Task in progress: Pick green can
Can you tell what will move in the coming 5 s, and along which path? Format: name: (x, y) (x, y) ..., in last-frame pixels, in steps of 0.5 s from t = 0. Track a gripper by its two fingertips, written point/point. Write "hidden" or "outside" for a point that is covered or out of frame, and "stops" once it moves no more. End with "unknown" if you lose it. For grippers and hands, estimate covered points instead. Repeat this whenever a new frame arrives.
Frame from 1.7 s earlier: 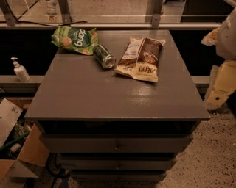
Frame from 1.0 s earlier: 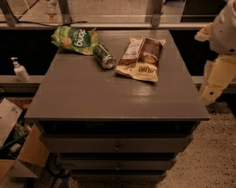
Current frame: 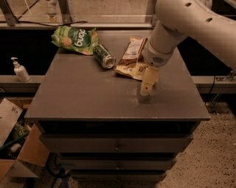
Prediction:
robot gripper: (143, 95)/(144, 51) (133, 90)/(138, 47) (122, 86)/(129, 45) (110, 83)/(119, 44) (98, 80)/(110, 43) (88, 76)/(101, 40) (86, 72)/(98, 37) (87, 71)/(99, 37) (89, 72)/(101, 37) (89, 75)/(103, 44) (88, 76)/(103, 46)

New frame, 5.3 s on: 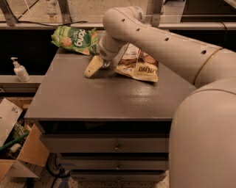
green can: (100, 56) (100, 56) (98, 55) (98, 54) (98, 54) (97, 55) (90, 59) (85, 61) (84, 62) stops
robot gripper: (87, 76)/(103, 47) (88, 76)/(104, 47) (88, 75)/(103, 46) (88, 74)/(103, 46) (88, 74)/(104, 46) (93, 68)/(106, 39) (96, 64)/(108, 34) (89, 68)/(103, 35) (81, 71)/(95, 38) (75, 76)/(89, 42) (72, 81)/(86, 48)

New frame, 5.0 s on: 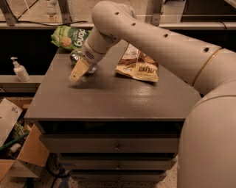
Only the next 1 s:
robot gripper: (72, 81)/(86, 48) (77, 74)/(87, 49) (81, 68)/(88, 51)

